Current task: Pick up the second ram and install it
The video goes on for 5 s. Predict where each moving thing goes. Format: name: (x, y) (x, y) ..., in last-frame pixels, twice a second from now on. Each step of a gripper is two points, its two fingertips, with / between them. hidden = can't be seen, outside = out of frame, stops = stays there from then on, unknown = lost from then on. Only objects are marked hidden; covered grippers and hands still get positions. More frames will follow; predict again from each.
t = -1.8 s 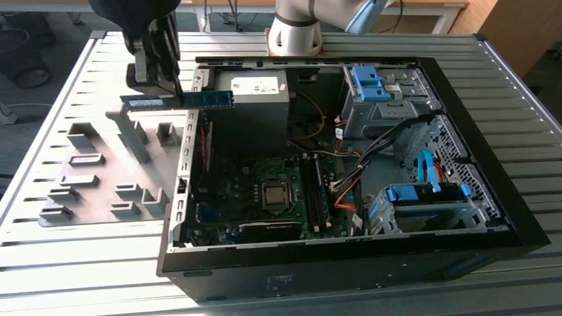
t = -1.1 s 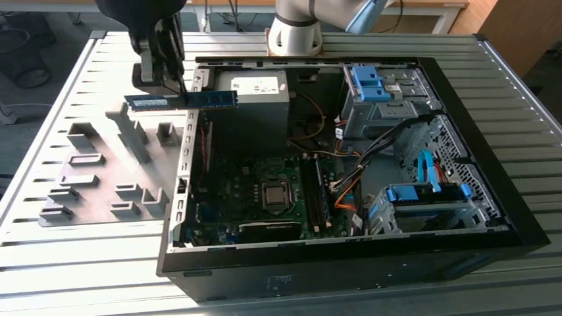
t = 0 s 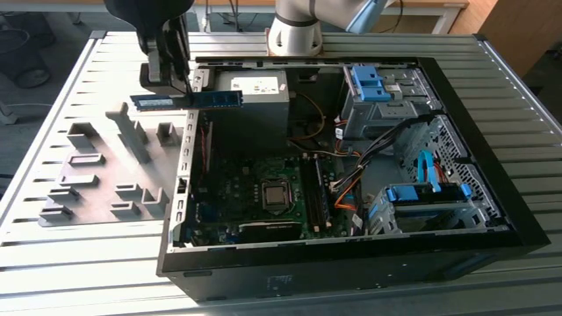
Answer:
blue RAM stick: (187, 101) (190, 101) (193, 101) (196, 101) (199, 100) (202, 100) (205, 100) (208, 100) (211, 100) (214, 100) (217, 100)
gripper: (186, 106)/(186, 108) (189, 106)/(188, 108) (192, 105)/(191, 108) (194, 105)/(194, 108) (198, 105)/(197, 108) (201, 105)/(200, 108) (204, 105)/(203, 107) (207, 105)/(206, 107) (209, 105)/(209, 107) (212, 105)/(212, 107) (215, 105)/(215, 107)

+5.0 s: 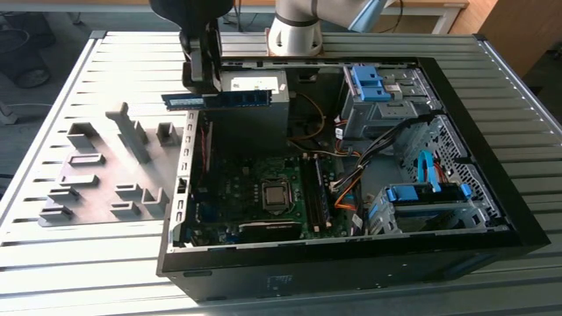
blue RAM stick: (217, 100) (220, 100) (223, 100) (225, 100) (229, 100) (231, 100) (234, 100) (236, 100) (239, 99) (242, 99) (245, 99)
gripper: (215, 105)/(215, 107) (218, 105)/(218, 107) (221, 105)/(221, 107) (223, 105)/(223, 107) (226, 105)/(226, 107) (229, 105)/(229, 107) (231, 105)/(231, 107) (233, 104)/(233, 107) (236, 104)/(236, 107) (239, 104)/(239, 106) (243, 104)/(243, 106)

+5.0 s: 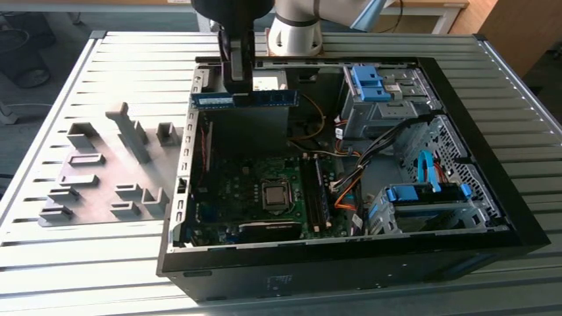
blue RAM stick: (245, 99) (247, 99) (251, 99) (256, 99) (260, 99) (266, 99) (272, 99) (279, 99) (285, 99) (299, 99) (315, 99)
gripper: (243, 104)/(243, 106) (245, 104)/(245, 106) (248, 104)/(248, 106) (252, 104)/(252, 106) (256, 104)/(257, 106) (261, 104)/(261, 106) (266, 104)/(266, 106) (270, 103)/(270, 106) (277, 103)/(277, 105) (294, 103)/(294, 105) (311, 103)/(311, 105)

